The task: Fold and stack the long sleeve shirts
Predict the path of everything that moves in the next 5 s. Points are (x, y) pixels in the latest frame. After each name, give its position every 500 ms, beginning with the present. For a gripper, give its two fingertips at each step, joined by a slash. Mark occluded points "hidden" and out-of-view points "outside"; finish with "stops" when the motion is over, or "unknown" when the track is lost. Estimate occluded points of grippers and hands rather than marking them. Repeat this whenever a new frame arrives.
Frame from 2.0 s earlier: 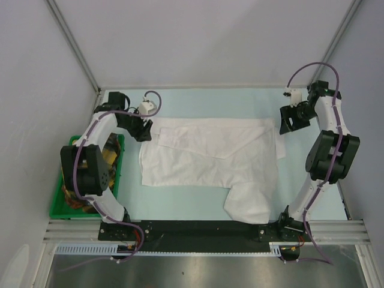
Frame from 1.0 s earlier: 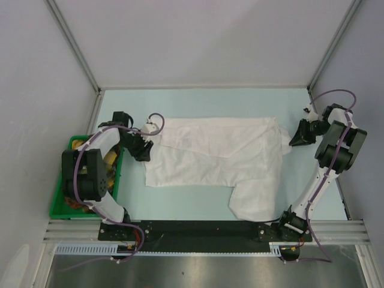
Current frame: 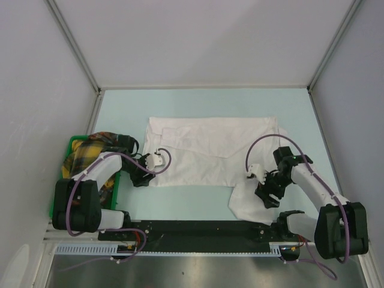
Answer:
white long sleeve shirt: (219, 160) (219, 159) (220, 157) (221, 156) (220, 152) (220, 149) stops
robot's left gripper: (146, 174)/(148, 185) (148, 176)/(148, 189) (152, 184)/(152, 186) (150, 175)/(150, 175) (154, 152)/(154, 152) (155, 140)/(155, 140) (153, 138)/(154, 140) (152, 138)/(157, 146) (151, 149)/(156, 156) (151, 147)/(157, 156) (153, 145)/(160, 157)
robot's right gripper: (266, 207)/(269, 193) (268, 199)/(268, 199) (269, 198)/(269, 198) (274, 183)/(274, 183) (272, 146)/(272, 146) (267, 132)/(267, 132) (263, 132)/(267, 128) (278, 147)/(284, 147) (277, 161)/(277, 161) (279, 157)/(286, 156) (260, 182)/(265, 170)

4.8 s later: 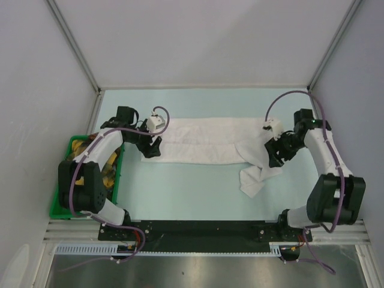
robot's left gripper: (153, 143)/(160, 154) (152, 145)/(159, 157) (154, 145)/(161, 158) (160, 146)/(166, 159) (159, 142)/(165, 156) (171, 129)/(181, 146) (202, 129)/(209, 143) (201, 135)/(205, 152) (190, 133)/(197, 148) (185, 135)/(192, 150) (180, 136)/(188, 151)
robot's right gripper: (270, 166)/(279, 158) (262, 171)/(262, 171) (245, 136)/(248, 128) (249, 169)/(249, 153) (240, 175)/(240, 174) (233, 127)/(233, 127) (230, 137)/(230, 137) (240, 169)/(244, 162) (235, 160)/(240, 157) (230, 169)/(235, 165) (230, 170)/(230, 170)

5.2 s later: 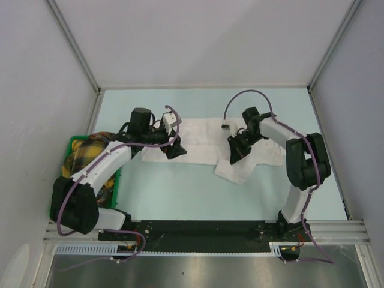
white long sleeve shirt: (217, 143) (219, 137) (220, 134) (221, 130) (218, 138) stops
robot's left gripper: (178, 136)/(187, 151) (167, 131)/(178, 145) (160, 133)/(172, 146) (154, 132)/(169, 144) (152, 134)/(167, 145) (138, 137)/(154, 145) (131, 142)/(148, 148) (131, 147)/(148, 153) (141, 150)/(154, 163) (153, 155)/(158, 170) (152, 154)/(153, 159)
robot's right gripper: (231, 163)/(231, 163) (252, 90)/(252, 90) (249, 77)/(249, 77) (252, 49)/(252, 49) (234, 100)/(234, 100) (209, 130)/(209, 130) (185, 134)/(185, 134) (178, 134)/(178, 134) (196, 137)/(204, 134) (256, 153)/(261, 151) (264, 154)/(268, 153)

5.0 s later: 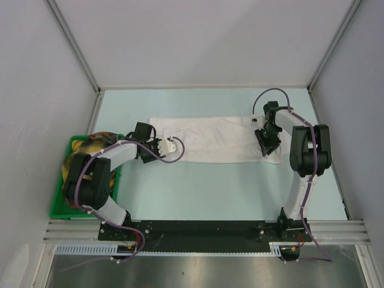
white long sleeve shirt: (216, 140) (218, 135) (214, 140) (212, 143) (208, 155) (203, 157) (202, 151) (203, 146) stops
robot's left gripper: (152, 153)/(154, 159) (172, 177)/(172, 177) (176, 145)/(179, 155) (159, 143)/(163, 146) (159, 175)/(159, 175) (159, 192)/(160, 193) (159, 192)/(163, 194) (167, 190)/(171, 193) (159, 162)/(166, 173) (165, 157)/(166, 178) (173, 191)/(164, 209)
robot's right gripper: (264, 155)/(268, 154) (264, 131)/(270, 129) (273, 134)/(283, 136) (262, 140)/(270, 144) (258, 130)/(262, 132) (241, 116)/(241, 116) (229, 106)/(229, 106) (229, 98)/(231, 99) (249, 83)/(265, 79) (229, 175)/(230, 158) (232, 208)/(226, 196)

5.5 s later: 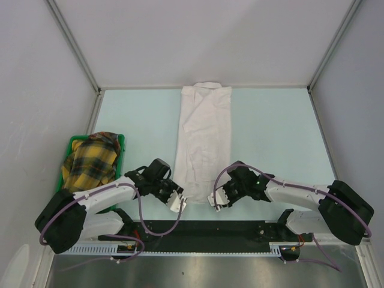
white long sleeve shirt: (203, 146) (203, 152) (203, 149) (203, 137) (204, 132) stops
robot's left gripper: (180, 191)/(175, 198) (181, 204)/(181, 204) (181, 193)/(181, 193) (186, 149)/(186, 149) (187, 134)/(187, 134) (187, 128)/(187, 128) (179, 119)/(183, 128) (173, 138)/(181, 141) (176, 156)/(183, 154) (179, 159)/(181, 159) (171, 159)/(180, 158)
robot's right gripper: (222, 196)/(220, 192) (219, 204)/(219, 204) (219, 188)/(219, 188) (220, 149)/(220, 149) (221, 134)/(221, 134) (222, 129)/(222, 129) (225, 124)/(230, 113) (226, 132)/(235, 131) (223, 150)/(231, 155) (227, 160)/(227, 160) (229, 155)/(236, 161)

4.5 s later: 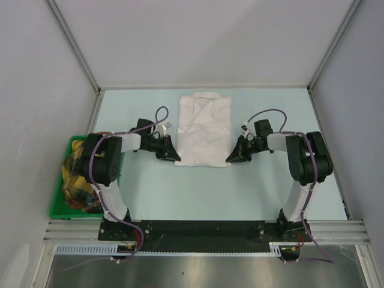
robot's left gripper: (179, 160)/(181, 159) (170, 157)/(179, 157) (194, 162)/(200, 159) (182, 166)/(188, 161) (201, 167)/(207, 167) (189, 160)/(195, 160) (186, 151)/(194, 145) (191, 139)/(199, 136) (177, 139)/(185, 133) (190, 126)/(199, 122) (173, 128)/(183, 127)
robot's right gripper: (227, 161)/(227, 161) (229, 153)/(238, 159) (203, 152)/(209, 158) (218, 151)/(223, 161) (209, 153)/(214, 162) (218, 143)/(223, 152) (214, 143)/(219, 153) (213, 126)/(218, 134) (220, 128)/(225, 137) (212, 120)/(217, 126) (217, 118)/(222, 125)

